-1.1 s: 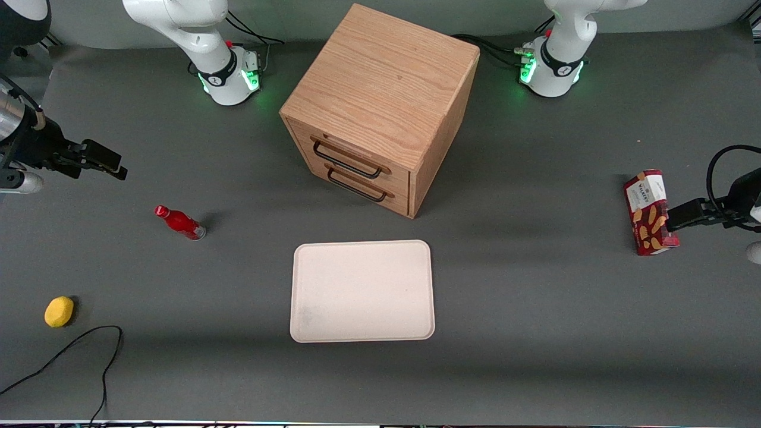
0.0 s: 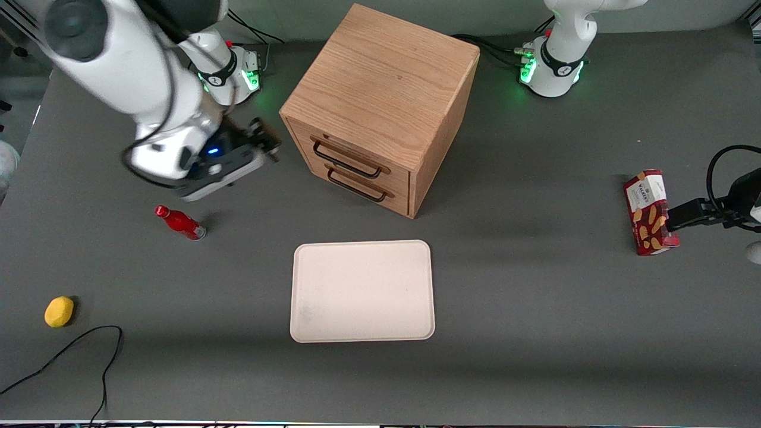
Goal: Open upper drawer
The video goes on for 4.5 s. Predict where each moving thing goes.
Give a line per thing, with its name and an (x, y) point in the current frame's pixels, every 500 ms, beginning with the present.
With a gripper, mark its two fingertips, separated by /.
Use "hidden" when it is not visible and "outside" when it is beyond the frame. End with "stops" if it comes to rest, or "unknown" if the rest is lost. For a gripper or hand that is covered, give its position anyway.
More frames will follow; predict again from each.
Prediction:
wooden upper drawer with black handle: (372, 118) (372, 118) (372, 118) (372, 118) (372, 119) (367, 127) (348, 161) (329, 194) (323, 202) (323, 202)
gripper: (232, 182)/(274, 159) (289, 172)/(316, 138) (319, 185)/(342, 152) (325, 190)/(348, 159) (326, 197)/(348, 166) (317, 208)/(339, 178) (277, 248)/(301, 217) (250, 275)/(277, 245) (238, 287)/(267, 256) (158, 270)/(196, 242)

